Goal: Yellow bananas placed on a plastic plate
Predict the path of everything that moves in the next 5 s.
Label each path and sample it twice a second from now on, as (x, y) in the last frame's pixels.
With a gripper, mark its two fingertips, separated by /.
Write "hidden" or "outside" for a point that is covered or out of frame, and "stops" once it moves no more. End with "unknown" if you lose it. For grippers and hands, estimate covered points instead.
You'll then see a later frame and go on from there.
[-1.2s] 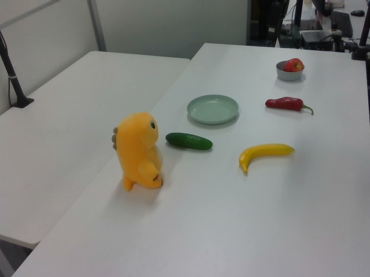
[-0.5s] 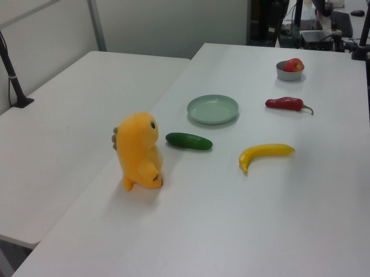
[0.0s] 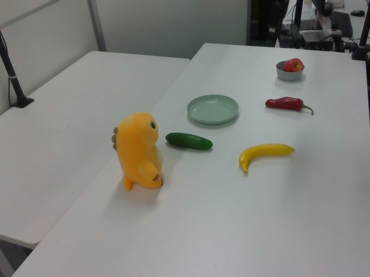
yellow banana: (264, 152) (264, 152) (264, 152) (264, 152) (264, 152) (264, 152) (264, 152) (259, 141) (245, 111) (231, 88) (220, 84)
gripper: (276, 32)/(270, 40) (261, 60)/(261, 70) (251, 99)/(252, 112) (263, 123)/(269, 137) (263, 140)/(270, 156) (264, 145)/(270, 159) (266, 151)/(268, 156) (263, 146)/(265, 151) (247, 113)/(248, 118) (232, 88)/(232, 93) (221, 84)/(221, 89)

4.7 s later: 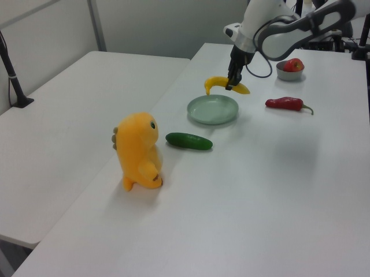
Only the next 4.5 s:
yellow banana: (226, 83) (216, 85) (211, 94) (213, 104) (211, 107) stops
gripper: (227, 85)/(227, 90) (217, 87)/(217, 91) (212, 95)/(212, 100) (211, 87)/(211, 101) (211, 60)/(209, 76) (245, 24)/(238, 36) (292, 15)/(282, 22) (299, 30)/(288, 39) (285, 41)/(279, 51) (282, 39)/(276, 49)

